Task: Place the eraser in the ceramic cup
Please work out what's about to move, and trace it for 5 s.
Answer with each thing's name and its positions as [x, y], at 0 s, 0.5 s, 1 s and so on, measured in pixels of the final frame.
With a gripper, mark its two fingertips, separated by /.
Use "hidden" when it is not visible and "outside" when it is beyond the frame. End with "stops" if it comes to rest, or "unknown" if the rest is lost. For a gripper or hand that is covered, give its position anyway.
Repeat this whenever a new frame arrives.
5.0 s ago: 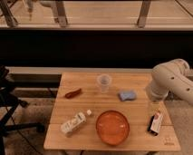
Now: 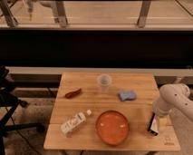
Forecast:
robot's right gripper: [158, 128]/[146, 104] [159, 130]/[145, 107] [160, 131]/[145, 109] [160, 133]/[145, 110] [161, 134]/[145, 112] stops

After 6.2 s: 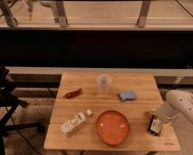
robot's right gripper: [161, 133]/[148, 115] [162, 133]/[148, 113] [163, 134]/[149, 113] [163, 133]/[150, 115] [161, 130]/[151, 116] [166, 133]/[150, 112] [164, 132]/[151, 114] [166, 134]/[151, 113] [167, 135]/[152, 114] [168, 135]/[153, 115] [167, 136]/[152, 115]

